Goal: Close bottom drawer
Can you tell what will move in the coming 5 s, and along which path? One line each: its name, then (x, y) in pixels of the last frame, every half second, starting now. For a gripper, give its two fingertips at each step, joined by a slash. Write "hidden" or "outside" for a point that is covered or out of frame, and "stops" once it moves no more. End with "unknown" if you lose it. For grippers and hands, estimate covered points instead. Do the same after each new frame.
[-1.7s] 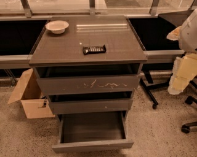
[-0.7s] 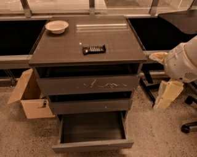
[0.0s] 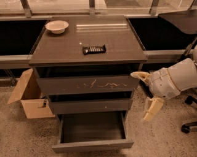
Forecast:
robot gripper: (131, 74)/(144, 121) (126, 79)/(140, 124) (122, 85)/(136, 127) (111, 100)/(125, 138) (106, 107)/(120, 144) (101, 112)/(116, 149) (97, 118)/(113, 153) (95, 124)/(110, 156) (94, 132)/(109, 156) (93, 139)/(109, 156) (93, 141)/(108, 156)

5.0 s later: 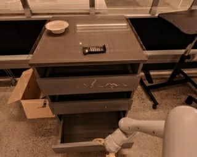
grey bottom drawer: (93, 132) (93, 132) (93, 132) (93, 132) (93, 132) (93, 132) (93, 132) (93, 132) (93, 132) (93, 130) (92, 128)
robot gripper: (93, 141)/(108, 156) (92, 147)/(108, 156) (95, 153)/(105, 156) (98, 156)/(102, 156) (98, 156)/(100, 156) (101, 156)/(103, 156) (105, 156)/(106, 156) (107, 155)/(109, 156) (109, 150)/(110, 152) (109, 145)/(113, 154) (109, 140)/(116, 156)

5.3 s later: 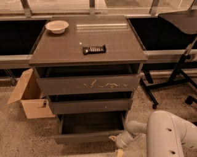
grey bottom drawer: (92, 126) (92, 126) (92, 126) (92, 126) (92, 126) (92, 126) (92, 126) (92, 125) (92, 124) (92, 124) (92, 118)
robot gripper: (109, 137)/(118, 156) (108, 137)/(117, 156) (109, 139)/(116, 154) (111, 141)/(115, 150) (112, 143)/(114, 145) (113, 141)/(114, 143) (113, 139)/(114, 141) (113, 137)/(114, 141) (113, 136)/(115, 144) (113, 134)/(115, 147) (114, 126)/(119, 151)

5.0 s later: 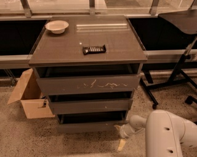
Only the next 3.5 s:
robot gripper: (114, 126)/(119, 151) (114, 127)/(118, 149) (114, 130)/(115, 143) (115, 129)/(116, 133) (115, 127)/(116, 129) (115, 127)/(116, 128) (115, 127)/(116, 128) (117, 119)/(119, 137)

